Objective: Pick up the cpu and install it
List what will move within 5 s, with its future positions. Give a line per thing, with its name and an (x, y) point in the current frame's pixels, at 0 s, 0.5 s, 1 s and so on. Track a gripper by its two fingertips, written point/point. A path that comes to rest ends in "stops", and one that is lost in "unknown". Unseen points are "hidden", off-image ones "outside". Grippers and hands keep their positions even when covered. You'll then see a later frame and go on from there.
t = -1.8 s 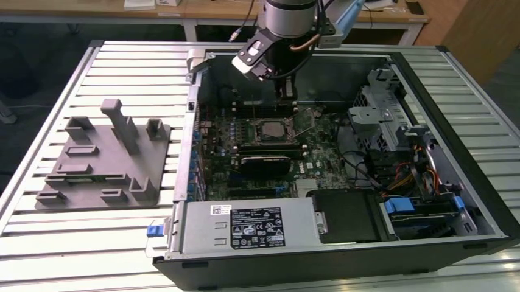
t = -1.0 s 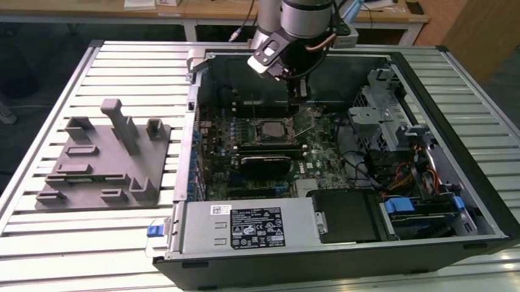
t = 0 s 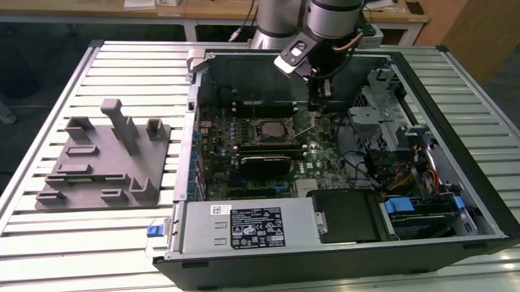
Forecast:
gripper: (311, 114)/(311, 114) (318, 114)/(318, 114) (322, 114)/(321, 114) (322, 116)/(322, 116) (323, 117)/(323, 116) (322, 118)/(322, 118) (321, 120)/(321, 120) (321, 122)/(321, 121) (320, 122)/(320, 122) (316, 122)/(316, 122) (310, 123)/(310, 122)

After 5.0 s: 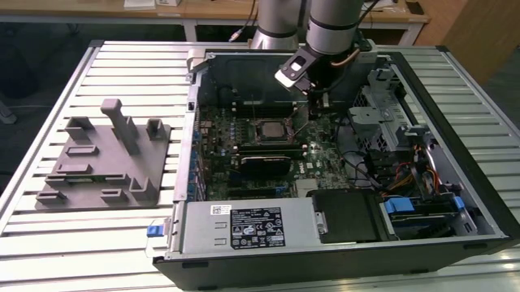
metal CPU socket retention lever: (301, 127) (295, 125) (290, 124) (286, 125) (284, 125) (283, 126) (281, 127) stops
gripper: (310, 123)/(310, 122) (302, 123)/(302, 122) (294, 123)/(294, 123) (290, 123)/(290, 123) (286, 124)/(286, 123) (282, 125)/(281, 124) (278, 126)/(278, 126) stops

